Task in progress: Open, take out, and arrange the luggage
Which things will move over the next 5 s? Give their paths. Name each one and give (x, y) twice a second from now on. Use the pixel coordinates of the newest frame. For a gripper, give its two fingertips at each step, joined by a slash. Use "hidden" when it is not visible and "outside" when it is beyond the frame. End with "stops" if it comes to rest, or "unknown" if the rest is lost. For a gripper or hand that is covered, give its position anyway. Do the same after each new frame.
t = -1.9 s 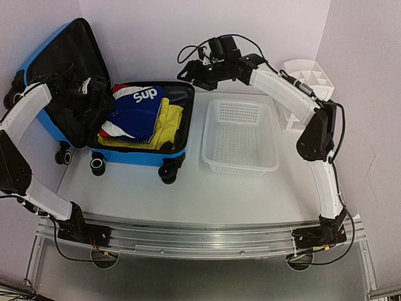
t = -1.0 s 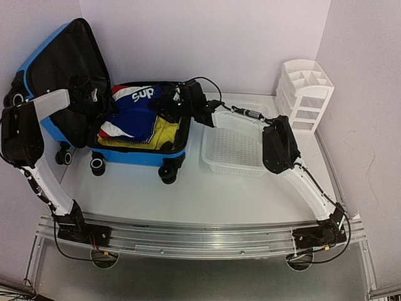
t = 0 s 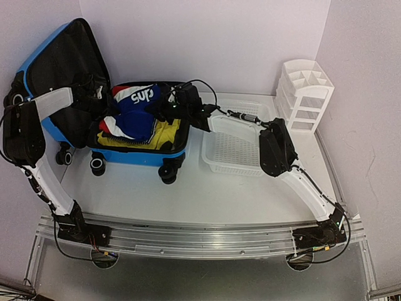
blue, white and red sweatshirt: (132, 112) (137, 103) (141, 94) (169, 90) (211, 104) (230, 118) (237, 127) (243, 136) (245, 138) stops
left gripper: (120, 112)/(117, 115) (125, 100)/(122, 102) (130, 87)/(127, 90) (158, 82)/(155, 84) (199, 91)/(197, 94) (218, 103)/(214, 106) (223, 113)/(218, 115) (228, 122)/(221, 125) (215, 110)/(206, 114) (196, 91)/(184, 95) (168, 89)/(156, 93)
right gripper: (145, 109)/(148, 112) (150, 101)/(153, 104) (155, 93)/(158, 96) (184, 83)/(187, 85) (225, 90)/(228, 93) (244, 104)/(247, 107) (250, 115)/(255, 117) (256, 126)/(263, 128) (258, 133)/(266, 135) (259, 140)/(267, 142) (233, 132)/(241, 136)

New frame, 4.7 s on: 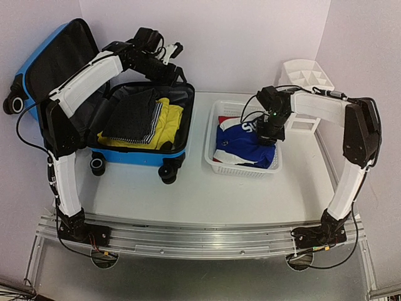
dark grey dotted garment: (130, 116) (130, 116) (130, 116) (130, 116) (130, 116) (131, 115) (131, 115) (131, 116) (134, 111) (140, 93) (180, 88)
left gripper: (187, 82)/(174, 86) (151, 94)/(140, 99) (115, 107)/(106, 112) (115, 115)/(107, 119) (119, 120)/(113, 123) (120, 116)/(115, 118) (121, 112)/(116, 115) (121, 115)/(117, 118) (127, 107)/(125, 109) (133, 86)/(131, 88) (169, 82)/(167, 84)
right gripper: (259, 143)/(268, 145) (209, 122)/(217, 127) (159, 101)/(166, 108) (148, 108)/(157, 116) (145, 117)/(154, 125) (143, 116)/(152, 124) (141, 115)/(150, 123) (141, 118)/(147, 124) (143, 116)/(146, 119) (149, 94)/(152, 97) (188, 81)/(190, 83)

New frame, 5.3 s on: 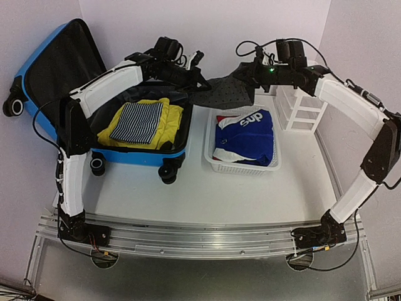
dark grey dotted garment: (226, 91) (234, 108) (236, 119) (238, 130) (241, 133) stops
left gripper: (211, 87)/(209, 90) (221, 101)/(218, 103) (224, 108)/(219, 110) (226, 116)/(220, 118) (239, 139)/(231, 142) (239, 151)/(229, 154) (218, 119)/(208, 122) (152, 79)/(140, 84) (117, 109)/(107, 115) (121, 123)/(112, 127) (124, 125)/(115, 127)
right gripper: (232, 75)/(235, 78) (246, 88)/(250, 91) (254, 95)/(260, 99) (262, 102)/(270, 106) (256, 126)/(264, 131) (254, 130)/(262, 135) (234, 94)/(244, 101) (187, 72)/(199, 80) (146, 117)/(155, 124) (148, 123)/(157, 129) (149, 122)/(157, 128)

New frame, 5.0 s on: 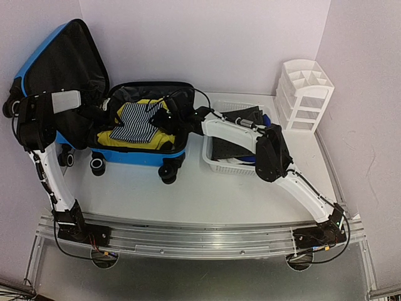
black and white striped garment: (137, 123) (137, 122) (134, 115) (137, 107) (167, 102) (179, 114) (206, 119) (231, 129) (239, 134) stops
left gripper: (124, 125)/(115, 127) (123, 125)/(119, 127) (119, 111)/(117, 113) (123, 99)/(121, 101) (150, 96)/(148, 98) (168, 117)/(165, 119) (196, 119)/(194, 121) (218, 132)/(215, 134) (224, 136)/(222, 138) stops
right gripper: (149, 122)/(157, 128) (151, 126)/(154, 129) (149, 112)/(152, 115) (154, 98)/(156, 101) (184, 88)/(187, 91) (195, 107)/(197, 109) (222, 106)/(225, 108) (249, 119)/(252, 121) (257, 129)/(263, 132) (253, 132)/(263, 138) (257, 145)/(264, 149)

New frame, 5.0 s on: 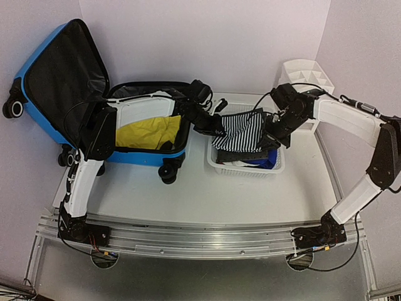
left gripper: (226, 134)/(223, 135) (227, 134)/(224, 136) (229, 135)/(226, 137) (228, 123)/(221, 125) (237, 127)/(228, 130) (239, 147)/(228, 149) (221, 134)/(210, 137) (202, 120)/(191, 122) (156, 114)/(146, 115) (127, 113)/(117, 113) (124, 117)/(115, 118)
right gripper: (257, 145)/(264, 149) (263, 145)/(266, 148) (267, 153)/(270, 156) (268, 125)/(275, 130) (258, 119)/(266, 121) (258, 128)/(266, 130) (256, 135)/(264, 139) (254, 142)/(262, 147) (240, 112)/(248, 117) (191, 97)/(200, 103) (161, 112)/(170, 117)

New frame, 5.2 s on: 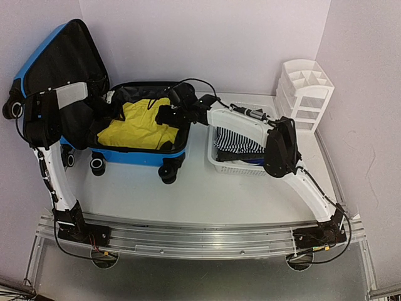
yellow shorts: (143, 125) (143, 125) (142, 125) (142, 125) (142, 124) (142, 106) (163, 97) (209, 107) (237, 121) (241, 130) (240, 130)
left gripper: (125, 120)/(117, 120) (126, 120)/(120, 121) (126, 120)/(123, 122) (127, 122)/(124, 123) (123, 117)/(121, 119) (123, 94)/(120, 96) (143, 85)/(141, 87) (188, 94)/(185, 96) (215, 110)/(212, 112) (220, 120)/(216, 122) (223, 113)/(216, 114)
right gripper: (156, 122)/(164, 125) (157, 136)/(163, 137) (159, 134)/(162, 135) (160, 130)/(163, 132) (160, 130)/(163, 131) (165, 106)/(167, 107) (187, 88)/(189, 90) (232, 92)/(234, 94) (260, 110)/(263, 112) (265, 125)/(269, 128) (260, 122)/(268, 126)

